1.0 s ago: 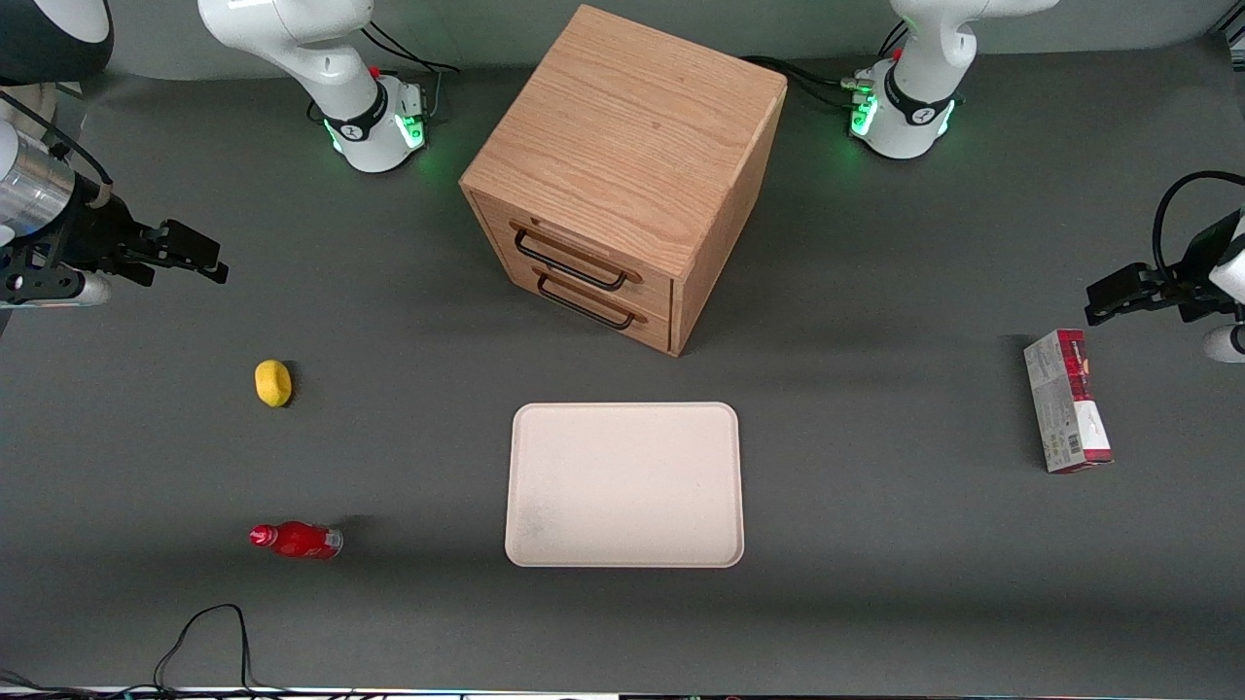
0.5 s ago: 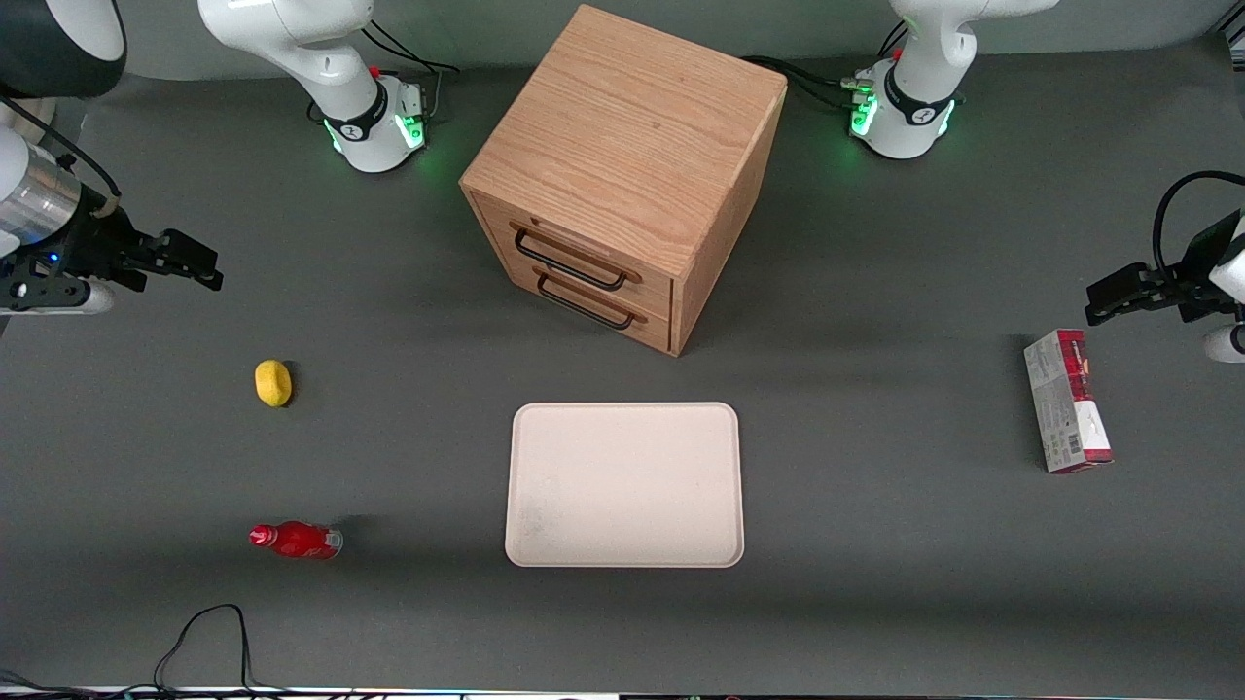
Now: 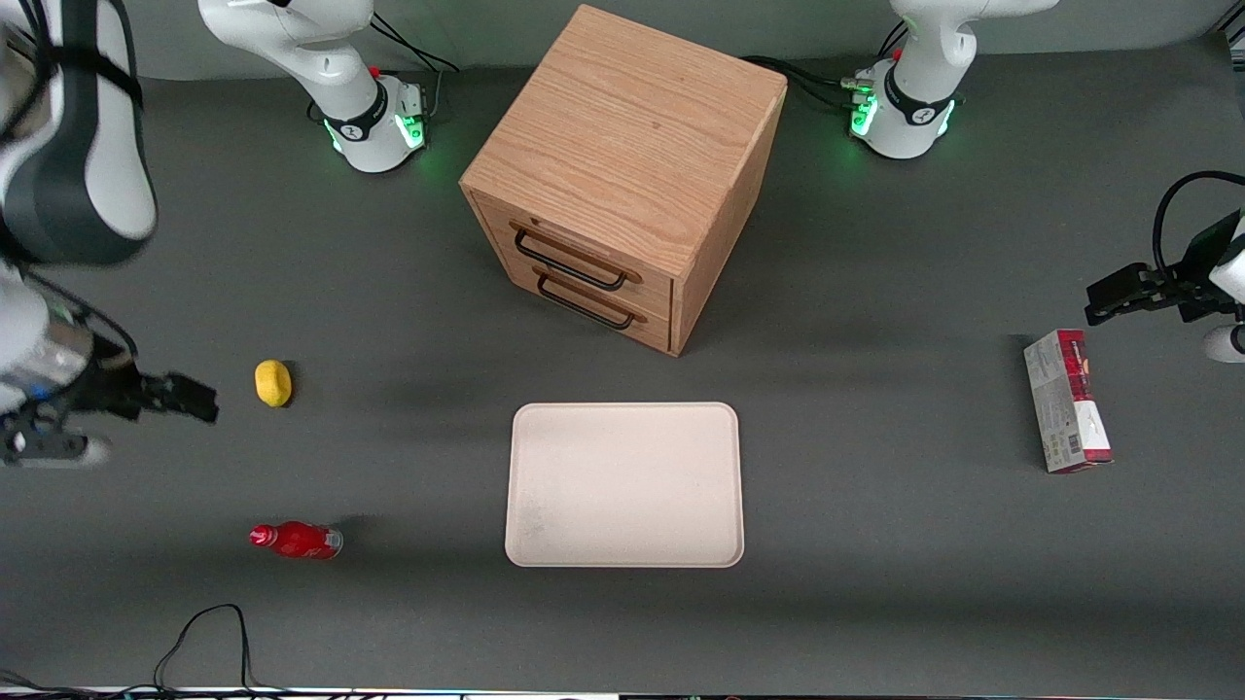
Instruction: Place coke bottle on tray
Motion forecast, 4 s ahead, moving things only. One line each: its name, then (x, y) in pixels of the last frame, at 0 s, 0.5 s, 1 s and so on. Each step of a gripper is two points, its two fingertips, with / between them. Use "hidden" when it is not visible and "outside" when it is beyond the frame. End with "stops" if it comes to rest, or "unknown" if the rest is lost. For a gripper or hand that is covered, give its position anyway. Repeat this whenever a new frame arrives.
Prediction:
red coke bottle: (298, 539) (298, 539) (298, 539) (294, 538) (311, 503) (414, 463) (521, 498) (522, 519) (524, 519)
gripper: (142, 411)/(213, 414) (220, 521)/(283, 519) (246, 537)/(299, 535) (262, 538)/(283, 538) (261, 495)/(283, 498) (390, 445)/(412, 454) (503, 481)/(524, 489) (503, 501)/(523, 509) (502, 500)/(537, 511)

